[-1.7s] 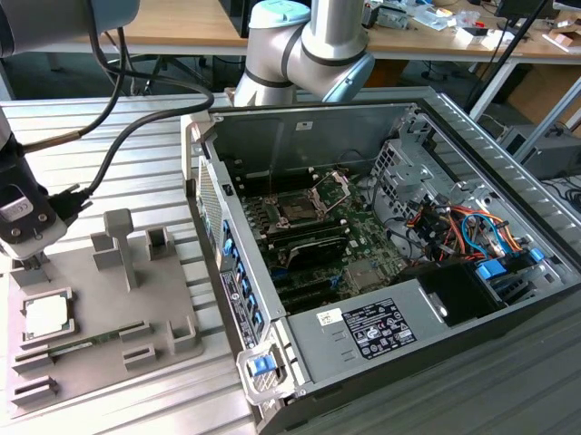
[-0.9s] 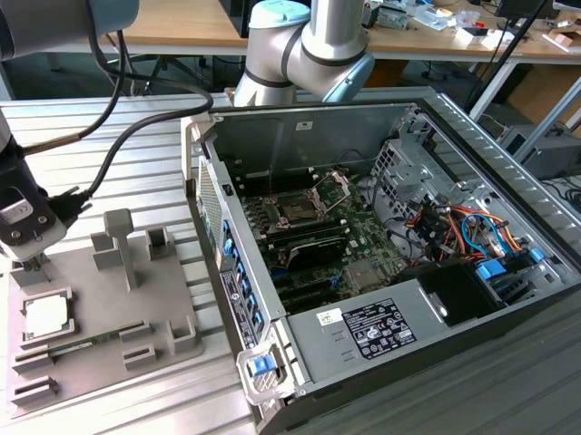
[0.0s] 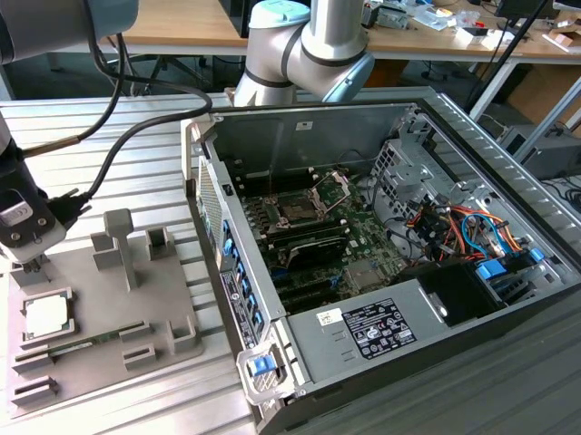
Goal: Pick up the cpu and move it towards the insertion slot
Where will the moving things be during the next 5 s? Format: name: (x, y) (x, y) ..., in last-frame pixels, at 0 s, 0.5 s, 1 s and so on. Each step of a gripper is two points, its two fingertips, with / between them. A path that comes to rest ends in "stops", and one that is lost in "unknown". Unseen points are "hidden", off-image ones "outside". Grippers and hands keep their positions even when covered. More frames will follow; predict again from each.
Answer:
gripper: (37, 265)/(37, 265) (37, 265)/(37, 266) (37, 266)/(37, 266) (37, 267)/(37, 267) (37, 268)/(37, 268) (37, 270)/(37, 270) (38, 272)/(37, 272) (38, 274)/(37, 274) (38, 278)/(38, 278) (39, 281)/(38, 281) (39, 283)/(39, 284)

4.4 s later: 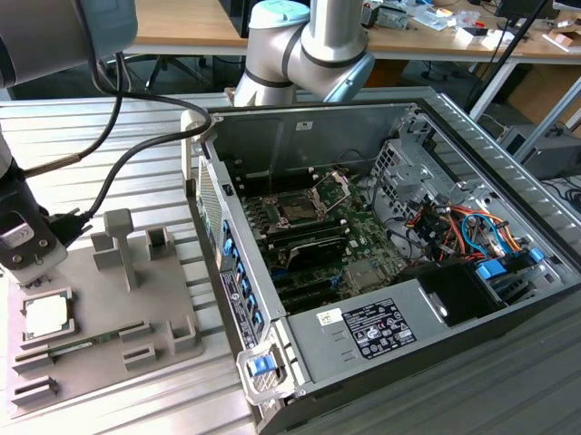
gripper: (39, 280)/(38, 280) (39, 283)/(39, 283) (40, 286)/(39, 286) (40, 289)/(40, 289) (41, 291)/(40, 291) (42, 293)/(41, 293) (42, 296)/(42, 296) (43, 298)/(43, 299) (44, 300)/(43, 300) stops

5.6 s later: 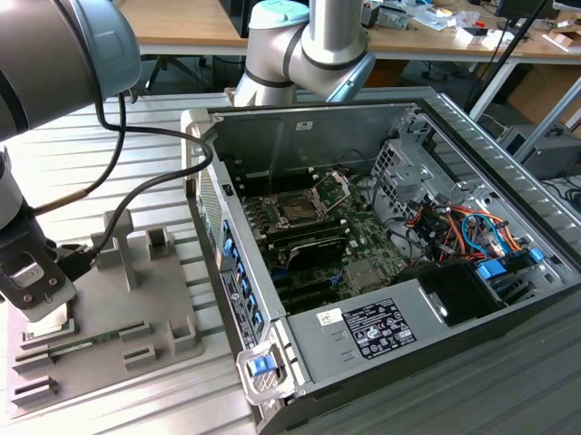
gripper: (46, 305)/(45, 305) (46, 306)/(46, 306) (47, 308)/(47, 308) (48, 309)/(47, 309) (48, 309)/(47, 309) (48, 309)/(47, 309) (49, 309)/(46, 310) (65, 304)/(29, 313) (70, 303)/(23, 314) stops

